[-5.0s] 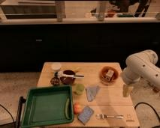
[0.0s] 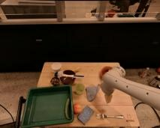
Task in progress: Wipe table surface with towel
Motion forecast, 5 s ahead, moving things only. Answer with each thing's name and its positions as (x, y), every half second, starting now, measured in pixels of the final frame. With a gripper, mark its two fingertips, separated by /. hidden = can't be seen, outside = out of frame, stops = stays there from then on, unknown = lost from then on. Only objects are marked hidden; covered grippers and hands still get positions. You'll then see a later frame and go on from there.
robot's right gripper: (107, 100)/(98, 85) (107, 101)/(97, 86) (106, 102)/(96, 87) (107, 102)/(95, 89) (107, 103)/(95, 90) (104, 100)/(93, 87) (101, 97)/(91, 84) (97, 95)/(88, 82) (95, 95)/(87, 82) (96, 96)/(87, 83) (96, 97)/(88, 84)

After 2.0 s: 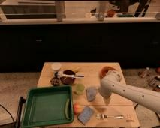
gray towel: (92, 93) (92, 93) (92, 93) (92, 93) (92, 93) (92, 93) (92, 93) (93, 92) (94, 92) (96, 92) (97, 92)
robot's right gripper: (107, 103)/(95, 90) (104, 100)/(93, 87) (101, 97)/(91, 84) (97, 95)/(88, 82) (95, 95)/(87, 82) (96, 96)/(87, 83) (96, 97)/(88, 84) (93, 93)/(90, 88) (92, 90)/(92, 90) (94, 90)/(93, 90) (95, 90)/(95, 89)

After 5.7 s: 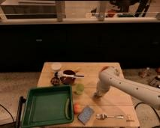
gray towel: (99, 91) (101, 92) (103, 94) (102, 91) (97, 91) (94, 93) (97, 92) (100, 91) (102, 92) (101, 95) (100, 99)
robot's right gripper: (99, 92)/(98, 91) (101, 93)/(100, 93) (102, 95)/(102, 94) (102, 93)/(102, 92) (98, 91)/(97, 90) (91, 96)/(90, 95) (96, 101)/(95, 100) (102, 97)/(101, 96) (101, 91)/(100, 90) (92, 92)/(91, 91) (92, 99)/(91, 98)

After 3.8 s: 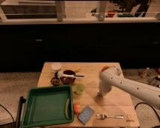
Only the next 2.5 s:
gray towel: (102, 90) (101, 94) (100, 98) (99, 101) (99, 94) (99, 88)
robot's right gripper: (102, 92)/(101, 92) (96, 91)/(95, 90) (91, 96)/(90, 95) (97, 102)/(96, 101) (102, 97)/(101, 97) (99, 89)/(98, 88)

